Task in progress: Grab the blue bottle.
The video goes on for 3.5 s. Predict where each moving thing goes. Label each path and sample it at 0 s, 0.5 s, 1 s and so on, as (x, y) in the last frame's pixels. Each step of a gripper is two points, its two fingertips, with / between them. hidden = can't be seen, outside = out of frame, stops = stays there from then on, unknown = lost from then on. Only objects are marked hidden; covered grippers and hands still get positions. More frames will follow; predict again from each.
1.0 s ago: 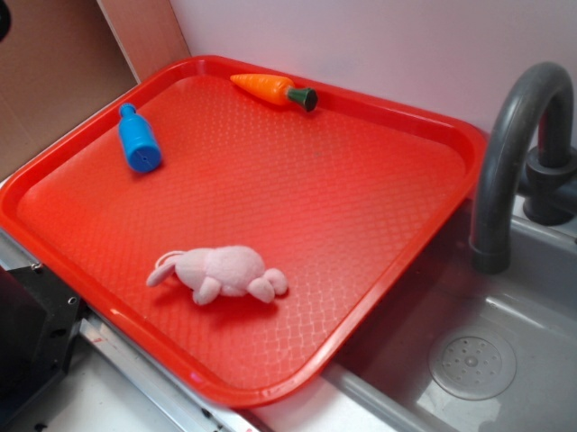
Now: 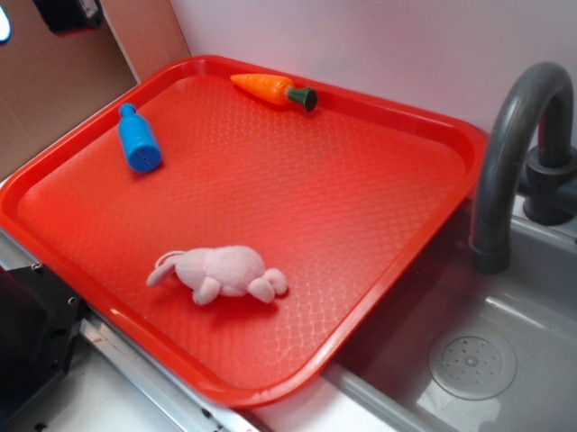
blue bottle: (139, 140) (139, 140) (139, 140) (140, 139) (148, 134) (125, 94) (103, 55) (80, 15)
robot's right gripper: (2, 34)/(76, 24) (40, 71)/(110, 46) (82, 100)/(144, 77) (101, 135)/(159, 116) (124, 156)/(178, 138) (128, 166)/(172, 152) (106, 100)/(153, 85) (120, 20)/(162, 14)

